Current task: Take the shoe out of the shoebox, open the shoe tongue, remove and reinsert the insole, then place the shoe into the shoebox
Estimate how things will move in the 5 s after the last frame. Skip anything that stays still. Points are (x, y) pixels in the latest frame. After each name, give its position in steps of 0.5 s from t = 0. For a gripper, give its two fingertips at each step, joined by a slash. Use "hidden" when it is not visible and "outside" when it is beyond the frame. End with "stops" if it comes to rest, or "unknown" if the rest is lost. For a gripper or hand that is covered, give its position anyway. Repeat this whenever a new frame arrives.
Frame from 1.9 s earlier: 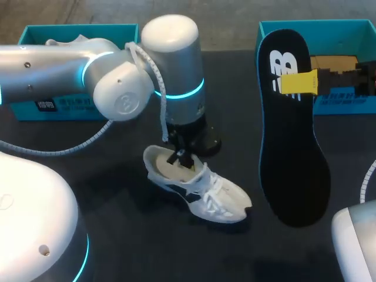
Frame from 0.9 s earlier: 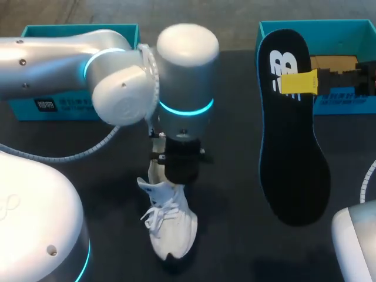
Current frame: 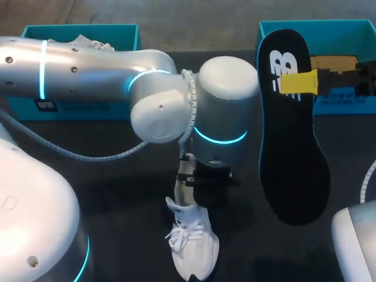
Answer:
black and blue insole: (291, 130) (291, 130) (291, 130) (291, 130) (291, 130) (291, 130) (285, 113) (268, 96) (254, 81) (247, 68) (242, 61)
robot's left gripper: (205, 204)/(203, 204) (230, 199)/(208, 200) (248, 155)/(213, 166) (232, 123)/(200, 142) (209, 102)/(183, 126) (195, 89)/(182, 119) (184, 78)/(186, 110) (185, 78)/(190, 109) stops
robot's right gripper: (282, 87)/(281, 87) (282, 87)/(281, 87) (282, 87)/(281, 87) (282, 87)/(281, 87) (282, 87)/(281, 87) (282, 87)/(281, 87) (283, 82)/(283, 82) (265, 37)/(264, 38) (249, 31)/(249, 32) (232, 20)/(232, 20) (229, 17)/(229, 18)

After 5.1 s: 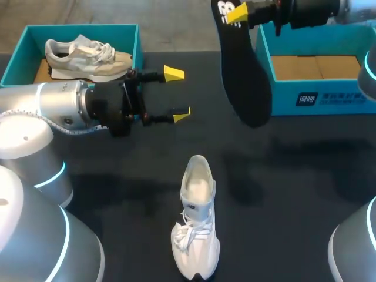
black and blue insole: (241, 62) (236, 78) (230, 88) (226, 90) (226, 90) (226, 90) (226, 90) (226, 89) (227, 88) (227, 86) (217, 90)
robot's left gripper: (184, 77)/(189, 109) (185, 77)/(190, 109) (185, 77)/(190, 109) (184, 76)/(188, 107) (196, 79)/(199, 107) (212, 80)/(214, 99) (218, 82)/(219, 95) (219, 82)/(220, 91) (219, 82)/(219, 87) (220, 84)/(220, 86) (209, 86)/(209, 88)
robot's right gripper: (227, 21)/(227, 22) (220, 44)/(221, 45) (218, 49)/(218, 50) (216, 52)/(217, 53) (216, 52)/(217, 53) (216, 52)/(217, 53) (216, 52)/(217, 53) (216, 52)/(217, 53) (216, 52)/(217, 53) (216, 49)/(216, 51) (220, 44)/(222, 66)

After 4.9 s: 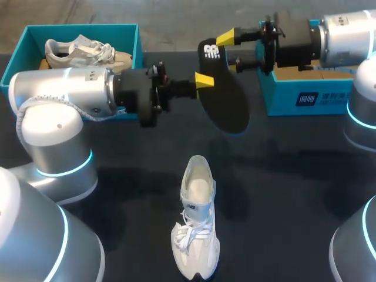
black and blue insole: (223, 88) (196, 102) (189, 86) (189, 76) (198, 72) (192, 67) (183, 73) (184, 81) (184, 89) (185, 97) (185, 97)
robot's left gripper: (213, 84)/(213, 85) (188, 91)/(188, 94) (175, 83)/(175, 85) (181, 73)/(181, 75) (190, 76)/(190, 77) (184, 69)/(184, 71) (177, 72)/(177, 73) (179, 78)/(179, 77) (179, 85)/(178, 83) stops
robot's right gripper: (217, 44)/(220, 62) (231, 56)/(232, 84) (235, 60)/(235, 88) stops

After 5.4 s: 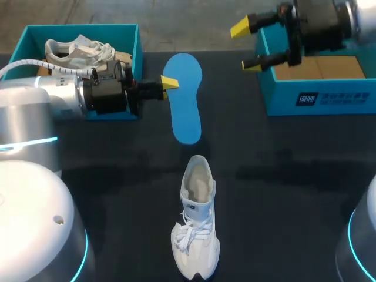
robot's right gripper: (231, 34)/(242, 62) (218, 13)/(245, 38) (195, 11)/(234, 26) (175, 29)/(219, 32) (159, 43)/(205, 39) (166, 37)/(213, 34) (189, 39)/(232, 45) (195, 39)/(232, 56) (203, 39)/(228, 66) (210, 49)/(224, 80) (215, 56)/(220, 88)

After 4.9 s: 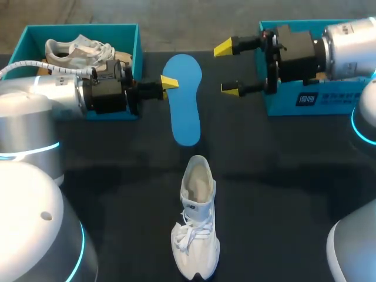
black and blue insole: (184, 98) (177, 90) (170, 83) (164, 74) (162, 63) (159, 68) (157, 79) (163, 86) (167, 83) (173, 79) (175, 79)
robot's left gripper: (178, 85)/(177, 84) (177, 83)/(177, 82) (170, 77)/(170, 76) (158, 76)/(158, 76) (160, 72)/(161, 73) (155, 76)/(155, 78) (154, 82)/(154, 84) (157, 79)/(157, 81) (161, 78)/(161, 79) (168, 76)/(167, 77) (168, 73)/(168, 74)

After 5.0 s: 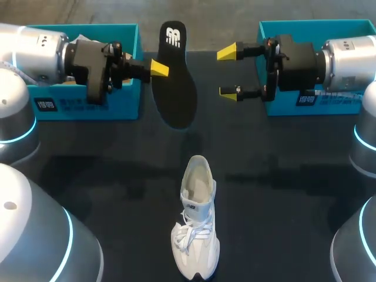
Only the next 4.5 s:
black and blue insole: (175, 79) (177, 78) (180, 78) (182, 78) stops
robot's left gripper: (168, 73)/(168, 74) (167, 73)/(167, 74) (169, 70)/(169, 71) (176, 72)/(176, 74) stops
robot's right gripper: (217, 59)/(219, 90) (216, 58)/(219, 88) (203, 65)/(207, 93) (191, 73)/(195, 93) (189, 79)/(192, 90) (189, 82)/(192, 91) (188, 84)/(191, 90) (188, 85)/(189, 89) (184, 85)/(186, 90) (182, 86)/(183, 87)

